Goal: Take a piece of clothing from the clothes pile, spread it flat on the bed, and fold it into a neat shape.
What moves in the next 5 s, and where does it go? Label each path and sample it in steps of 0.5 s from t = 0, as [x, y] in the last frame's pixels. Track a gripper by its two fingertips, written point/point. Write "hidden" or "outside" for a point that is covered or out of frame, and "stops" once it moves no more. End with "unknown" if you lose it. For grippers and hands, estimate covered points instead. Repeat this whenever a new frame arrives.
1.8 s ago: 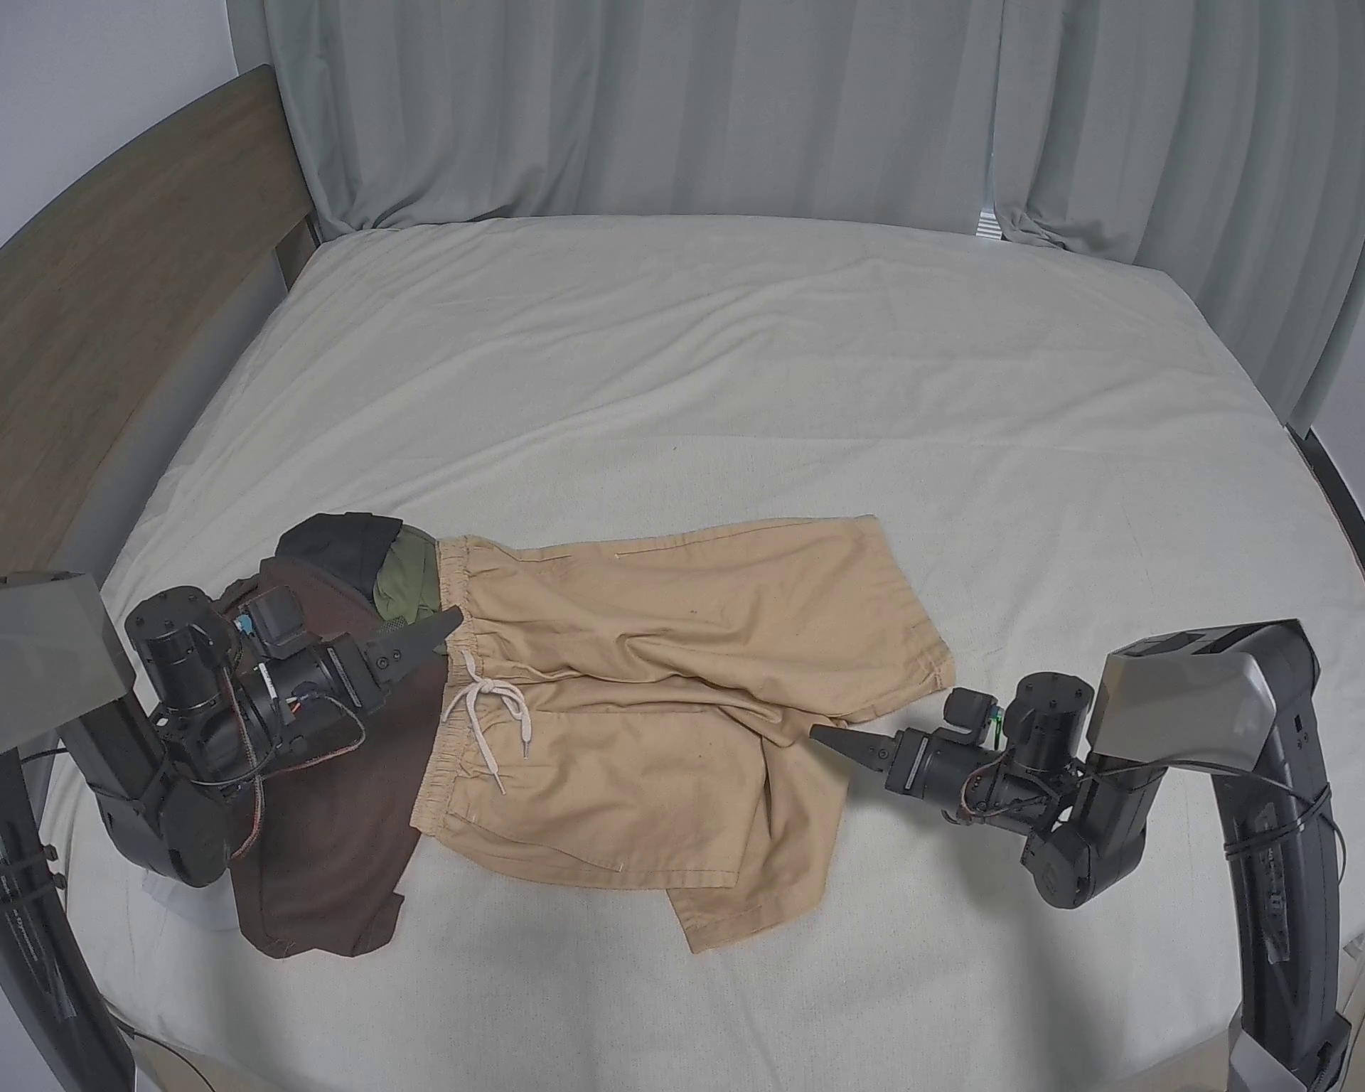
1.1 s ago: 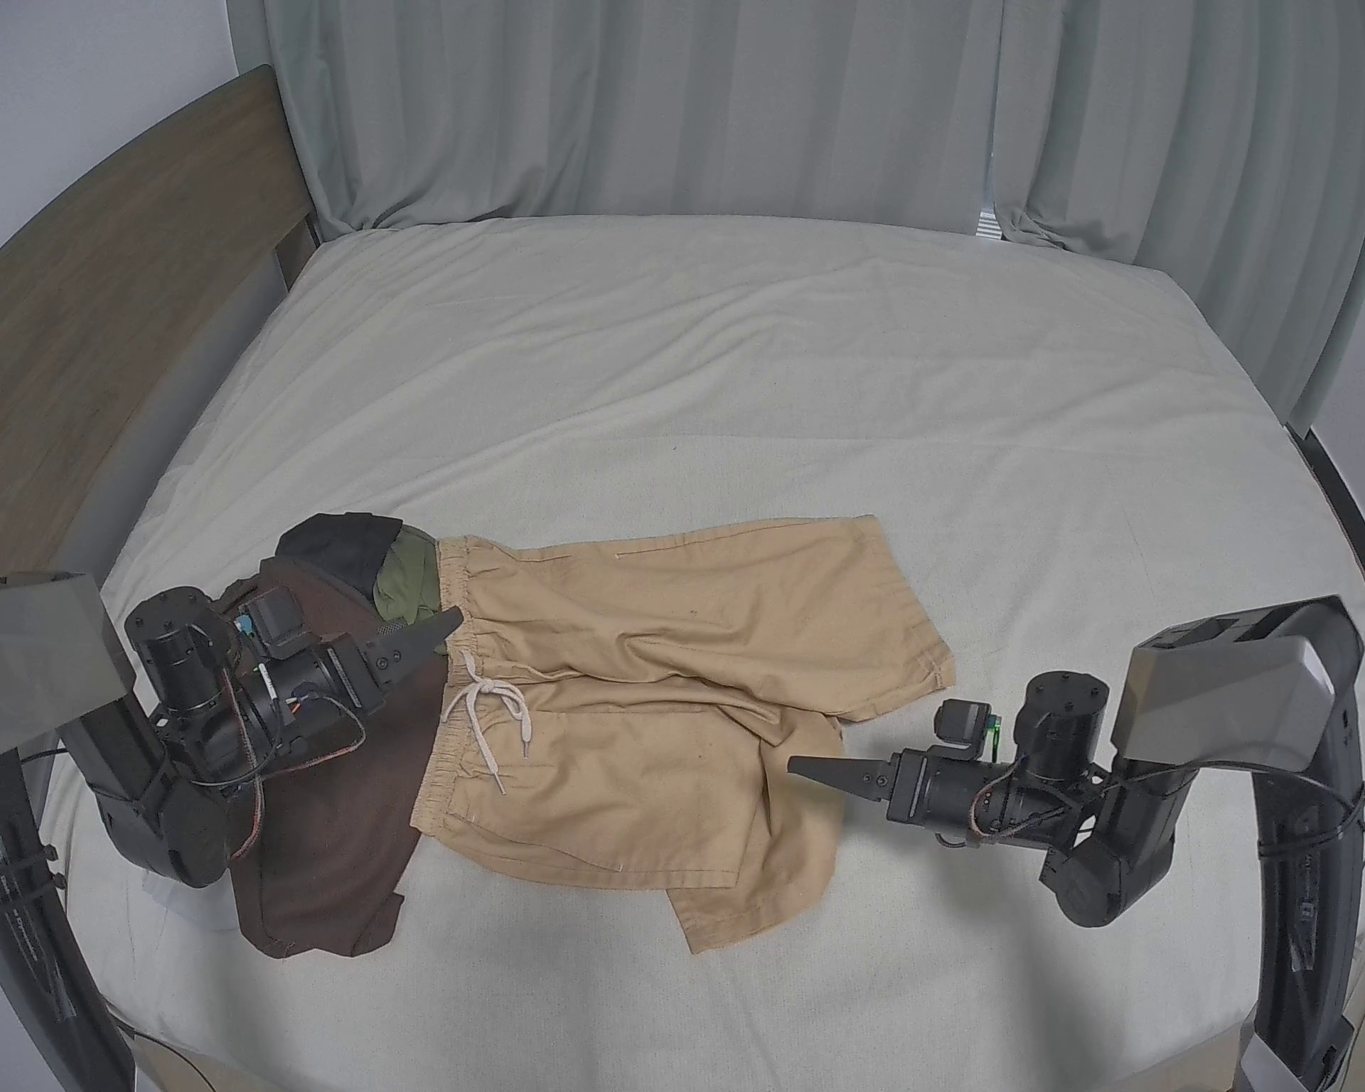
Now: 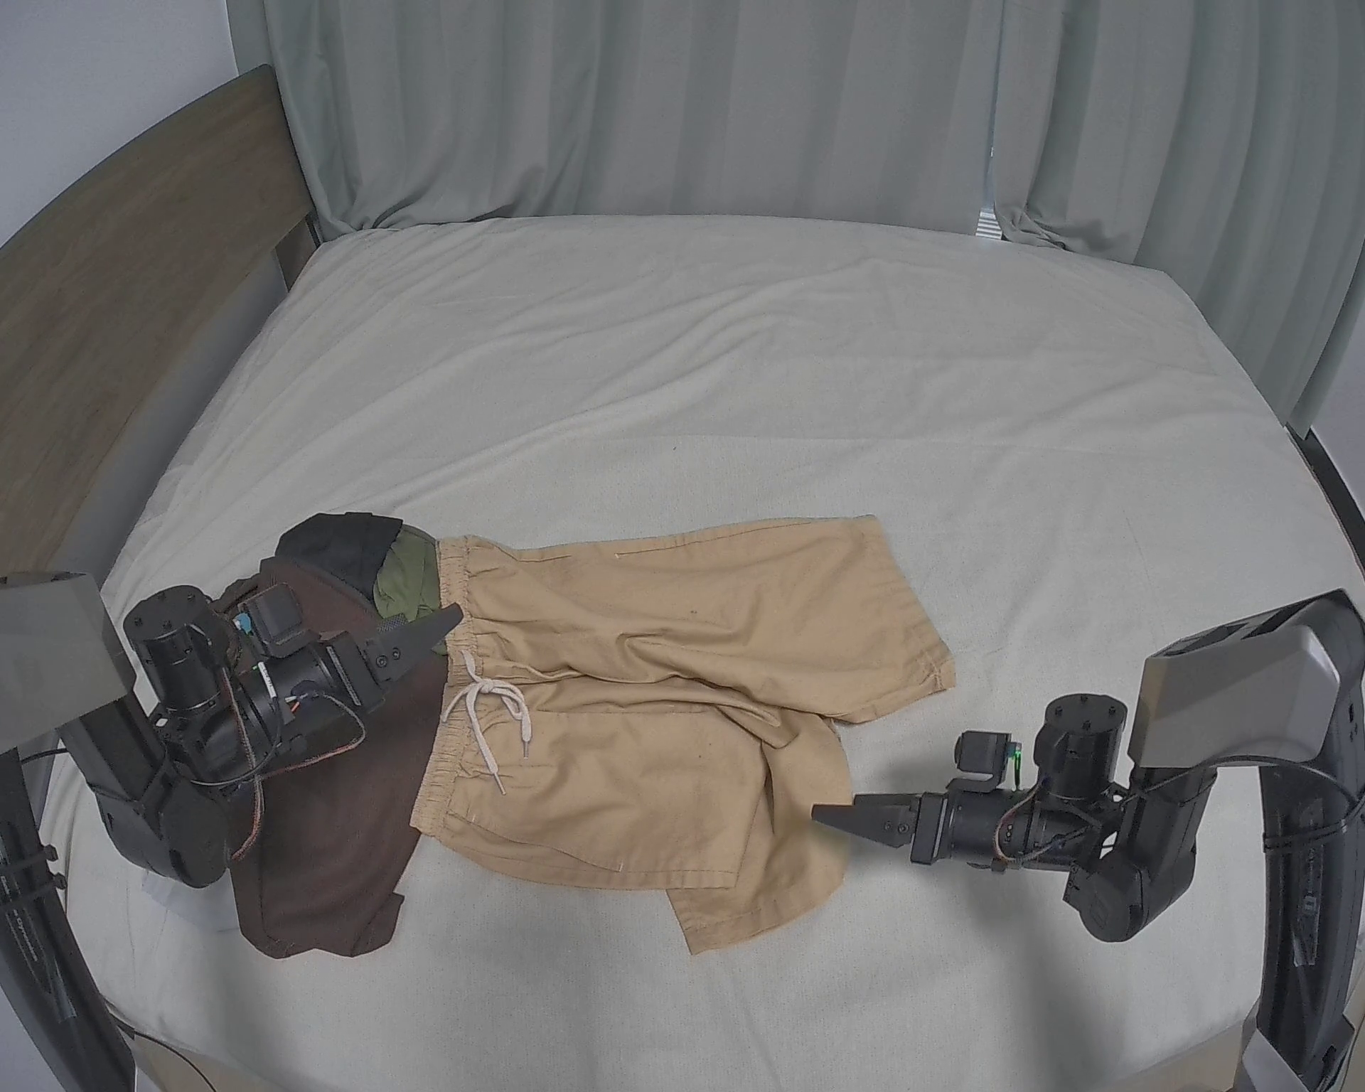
robot's right gripper: [817, 802]/[859, 791] [800, 835]/[842, 822] [750, 832]/[791, 809] [679, 853]/[726, 825] [745, 845]/[791, 822] [804, 828]/[853, 803] [761, 815]/[811, 783] [736, 828]/[783, 800] [777, 838]/[779, 837] [889, 806]/[892, 805] [943, 764]/[946, 764]

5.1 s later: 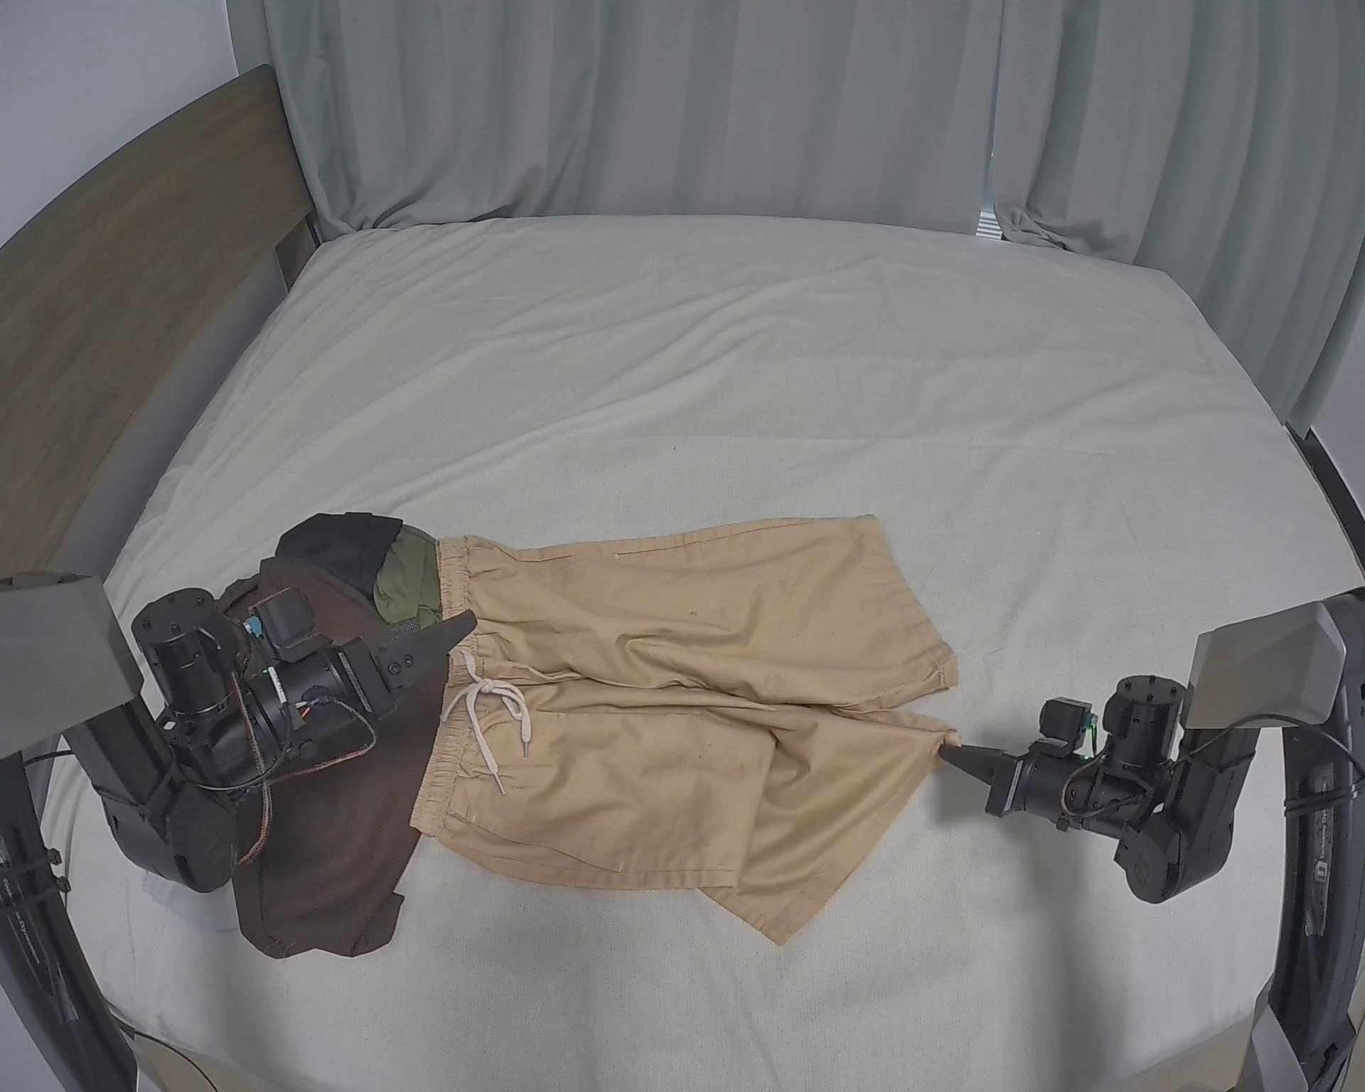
robot's left gripper: [416, 621]/[469, 618] [416, 621]/[469, 618] [416, 622]/[470, 620] [418, 624]/[471, 621] [417, 624]/[471, 622] [417, 623]/[470, 620] [416, 624]/[470, 621] [416, 622]/[469, 620] [415, 624]/[468, 621] [414, 675]/[464, 672] [407, 749]/[455, 740]
robot's right gripper: [945, 747]/[948, 746] [949, 685]/[952, 685] [930, 625]/[933, 625] [929, 651]/[936, 650] [928, 694]/[980, 681] [922, 790]/[973, 771] [889, 850]/[940, 836] [860, 857]/[909, 857] [880, 859]/[890, 860] [898, 857]/[901, 857] [930, 850]/[933, 850]

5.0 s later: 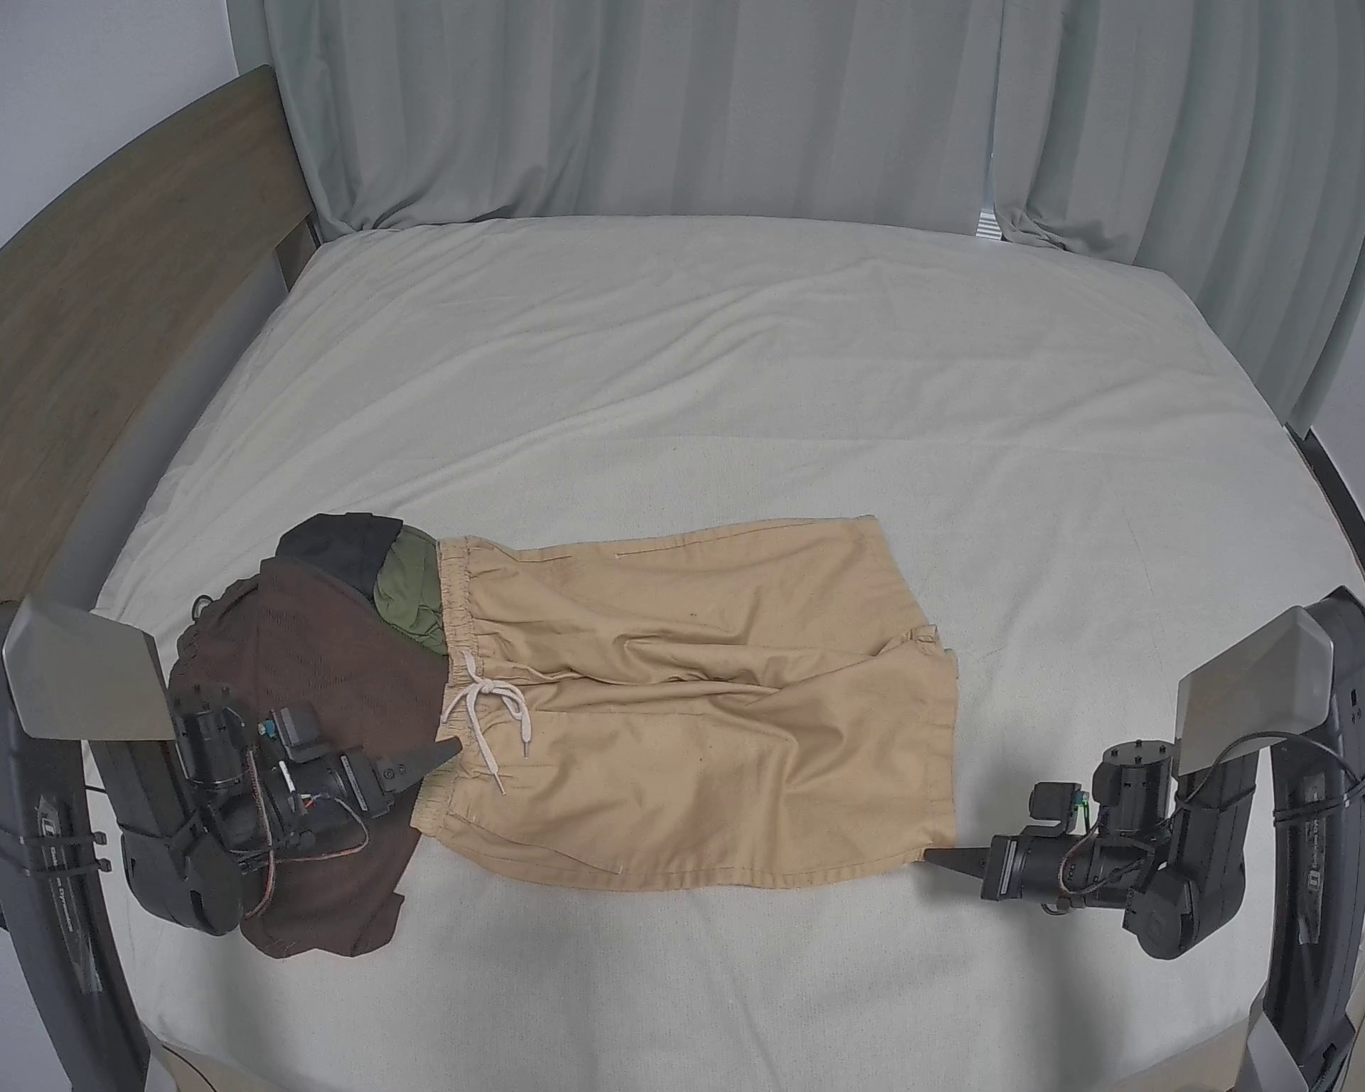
tan drawstring shorts: [691, 708] [691, 708] [691, 708] [694, 714] [700, 734] [702, 751] [702, 754] [702, 762] [703, 761] [703, 756] [701, 737]
robot's left gripper: [407, 749]/[455, 740] [406, 791]/[454, 780] [417, 813]/[466, 802] [446, 810]/[450, 810] [441, 851]/[445, 851] [422, 873]/[426, 874] [421, 880]/[425, 880] [414, 904]/[418, 905] [407, 902]/[412, 904] [407, 869]/[411, 871] [419, 773]/[422, 774]
robot's right gripper: [930, 850]/[933, 850] [931, 847]/[934, 847] [931, 847]/[934, 847] [936, 854]/[939, 854] [969, 889]/[972, 888] [978, 926]/[981, 925] [982, 928]/[985, 927] [984, 922]/[988, 921] [998, 943]/[1001, 942] [1007, 894]/[1010, 893] [1005, 834]/[1008, 832]

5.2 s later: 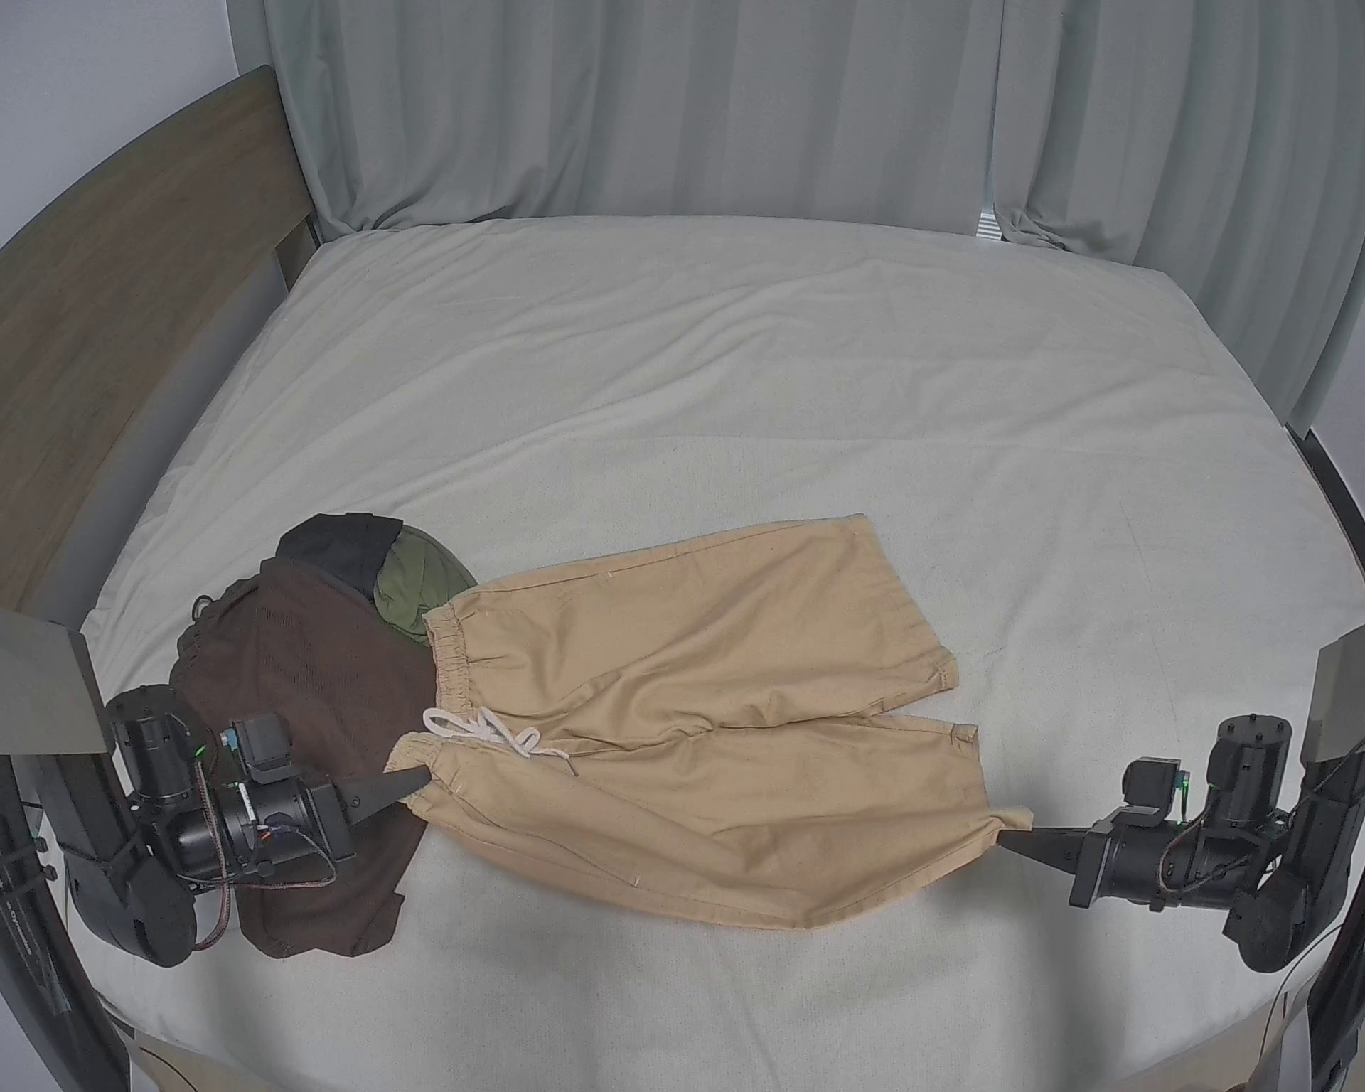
tan drawstring shorts: [700, 729] [697, 705] [698, 686] [700, 674] [700, 665] [702, 657] [707, 648] [707, 641] stops
robot's left gripper: [419, 769]/[423, 771] [412, 750]/[415, 751] [405, 729]/[409, 729] [402, 713]/[405, 713] [400, 700]/[404, 700] [396, 687]/[399, 686] [397, 670]/[401, 668] [400, 652]/[404, 649] [408, 640]/[411, 637] [430, 614]/[434, 611] [431, 613]/[438, 607]
robot's right gripper: [1004, 832]/[1007, 831] [999, 778]/[1002, 777] [1002, 702]/[1004, 702] [1005, 664]/[1007, 664] [1006, 656]/[1008, 656] [1007, 600]/[1008, 601] [976, 532]/[978, 533] [942, 496]/[944, 497] [931, 494]/[933, 495] [926, 493]/[928, 494] [907, 500]/[913, 503]

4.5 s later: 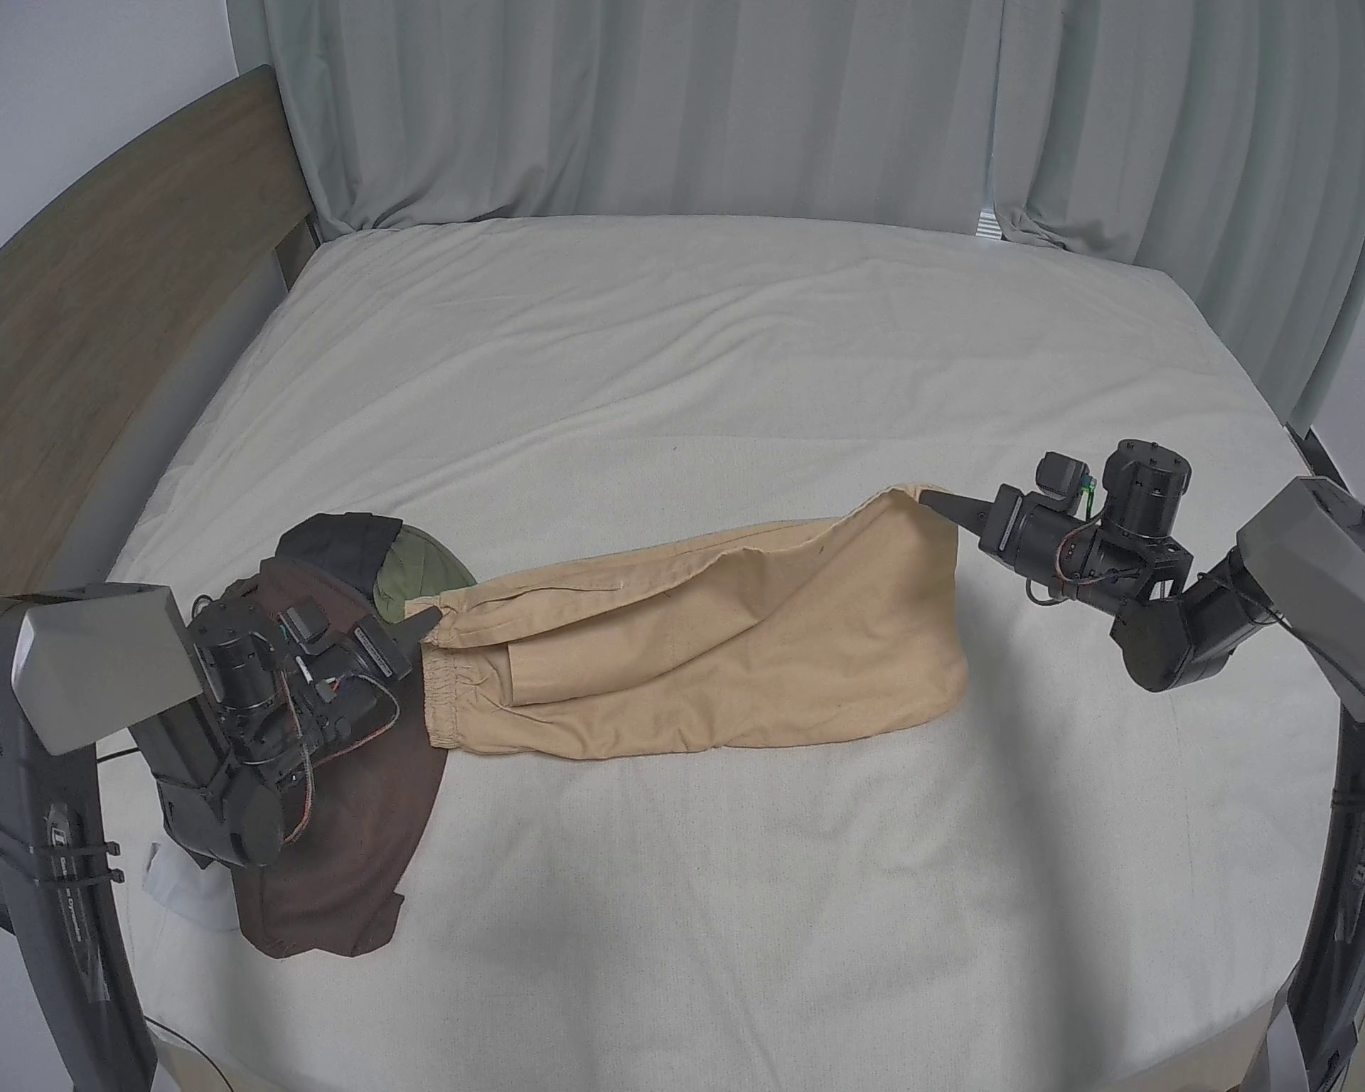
robot's left gripper: [430, 614]/[434, 611] [431, 613]/[438, 607] [392, 612]/[433, 570] [387, 609]/[433, 571] [388, 612]/[448, 595] [387, 631]/[453, 624] [394, 636]/[460, 628] [399, 641]/[465, 634] [404, 647]/[470, 640] stops
robot's right gripper: [926, 493]/[928, 494] [907, 500]/[913, 503] [885, 520]/[926, 545] [920, 609]/[959, 627] [916, 658]/[955, 673] [862, 712]/[907, 723] [846, 717]/[894, 731] [828, 704]/[876, 725] [804, 672]/[851, 701] [821, 691]/[833, 700] [840, 707]/[843, 709]

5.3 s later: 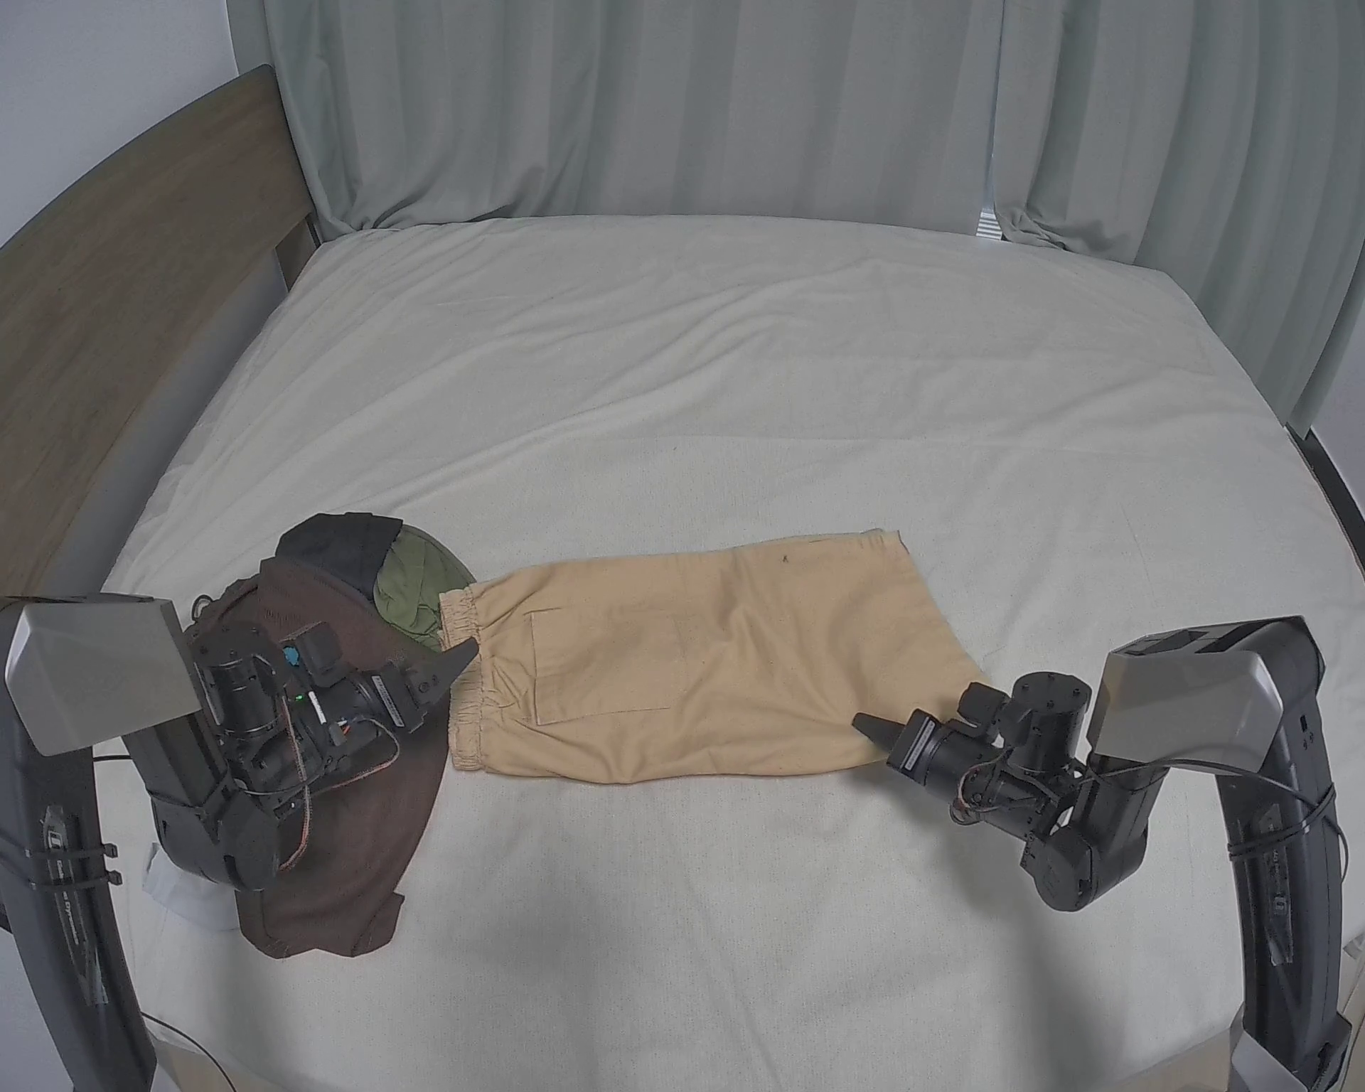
tan drawstring shorts: [712, 661] [742, 704] [765, 731] [775, 743] stops
robot's left gripper: [406, 650]/[471, 644] [406, 650]/[471, 643] [417, 648]/[479, 646] [429, 655]/[485, 660] [434, 668]/[490, 679] [436, 681]/[492, 691] [442, 697]/[497, 706] [458, 717]/[511, 717] [491, 770]/[546, 771] [522, 790]/[578, 775] [542, 766]/[591, 742]
robot's right gripper: [861, 714]/[863, 716] [897, 766]/[901, 767] [932, 811]/[935, 812] [905, 827]/[965, 842] [899, 903]/[955, 892] [901, 878]/[946, 846] [910, 859]/[952, 814] [911, 860]/[953, 814] [915, 858]/[957, 813] [911, 863]/[954, 819] [909, 867]/[952, 823]

